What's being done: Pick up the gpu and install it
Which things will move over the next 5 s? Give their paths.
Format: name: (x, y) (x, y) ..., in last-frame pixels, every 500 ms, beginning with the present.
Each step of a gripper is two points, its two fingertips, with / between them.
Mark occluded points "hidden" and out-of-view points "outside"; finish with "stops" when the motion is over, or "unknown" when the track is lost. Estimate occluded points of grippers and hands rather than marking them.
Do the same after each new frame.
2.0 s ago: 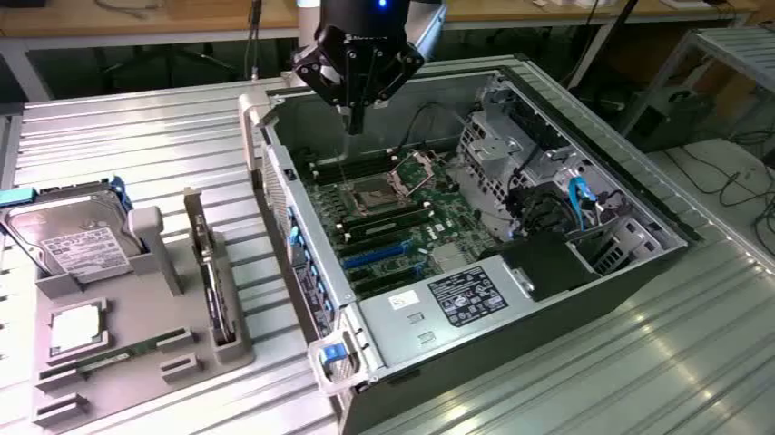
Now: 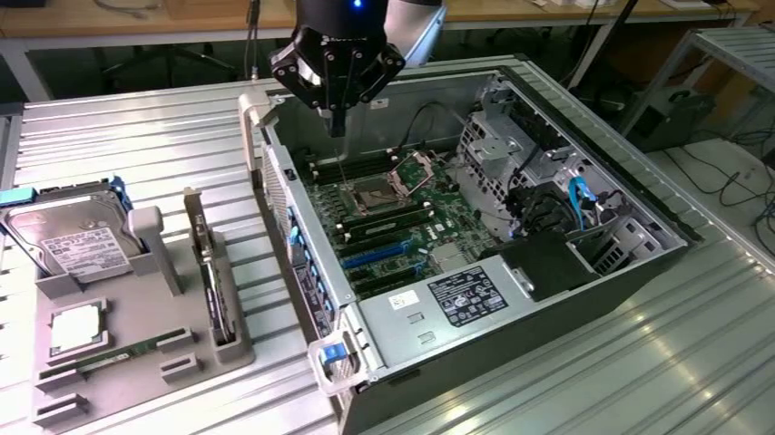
gripper: (336, 133)/(336, 133) (332, 134)/(331, 134) (328, 134)/(327, 134) (322, 135)/(322, 135) (318, 136)/(317, 136) (314, 137)/(313, 137) (309, 137)/(309, 138) (305, 138)/(305, 138) (301, 139)/(301, 139) (297, 140)/(296, 140) (291, 141)/(290, 141)

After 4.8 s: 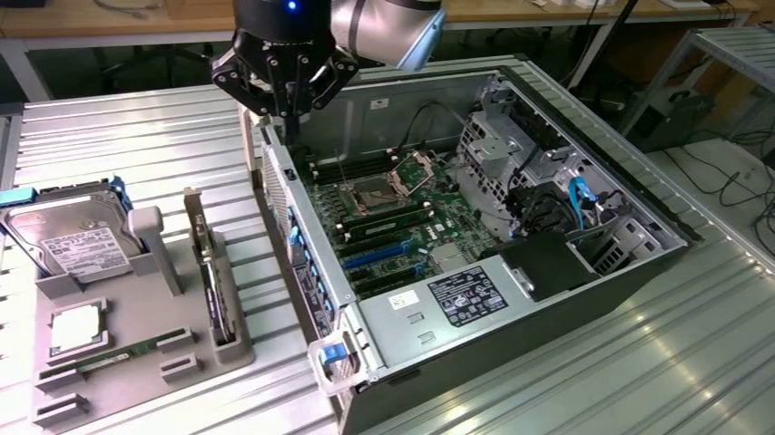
gripper: (293, 140)/(293, 140) (287, 141)/(286, 141) (280, 142)/(280, 143) (273, 144)/(273, 144) (268, 145)/(267, 145) (261, 146)/(260, 146) (254, 147)/(253, 147) (248, 149)/(247, 149) (240, 150)/(239, 150) (233, 151)/(233, 151) (222, 153)/(221, 153)

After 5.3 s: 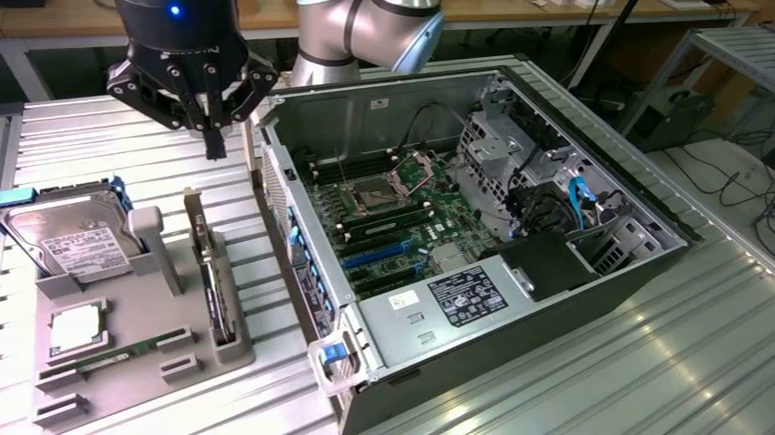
gripper: (218, 154)/(217, 154) (210, 156)/(210, 156) (202, 157)/(201, 157) (196, 165)/(195, 165) (194, 173)/(193, 173) (188, 180)/(187, 180) (180, 186)/(180, 186) (178, 187)/(178, 187) (178, 187)/(177, 187) (178, 187)/(177, 187) (185, 186)/(171, 188)

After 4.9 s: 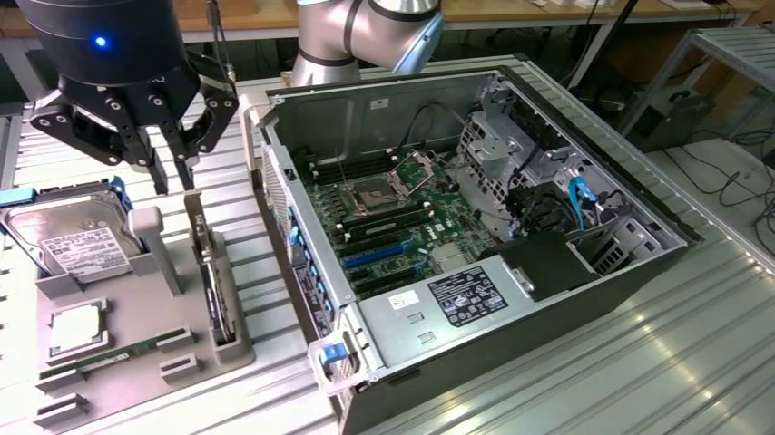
gripper: (182, 186)/(174, 187) (197, 183)/(158, 189) (207, 181)/(146, 192) (212, 187)/(146, 201) (214, 195)/(150, 209) (216, 203)/(153, 217) (218, 212)/(156, 226) (221, 222)/(159, 237) (223, 231)/(162, 246) (226, 241)/(166, 256) (227, 247)/(168, 262)

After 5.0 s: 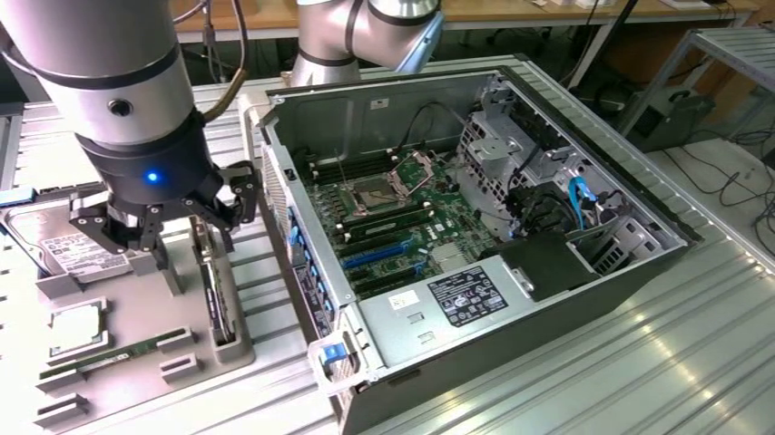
gripper: (227, 247)/(168, 262) (229, 252)/(171, 267) (230, 257)/(173, 272) (231, 262)/(175, 277) (232, 266)/(177, 281) (232, 268)/(178, 283) (233, 272)/(180, 287) (235, 277)/(182, 292) (235, 282)/(183, 296) stops

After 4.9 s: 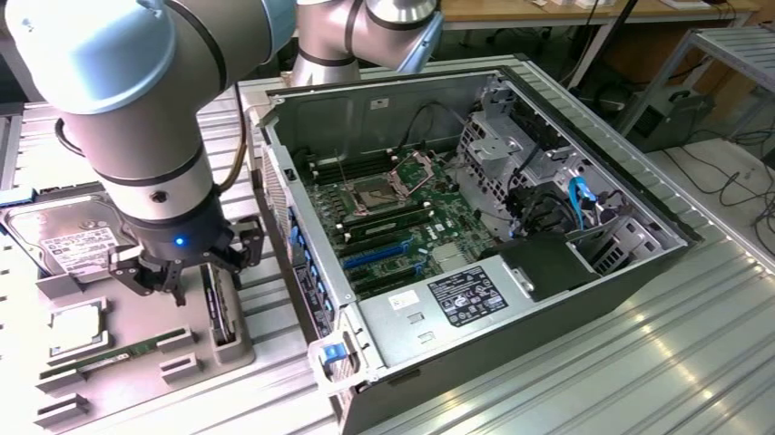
gripper: (236, 284)/(186, 298) (235, 284)/(186, 299) (230, 287)/(194, 297) (231, 286)/(195, 297) (231, 287)/(195, 297) (229, 289)/(200, 298) (229, 290)/(201, 298) (224, 292)/(208, 297) stops

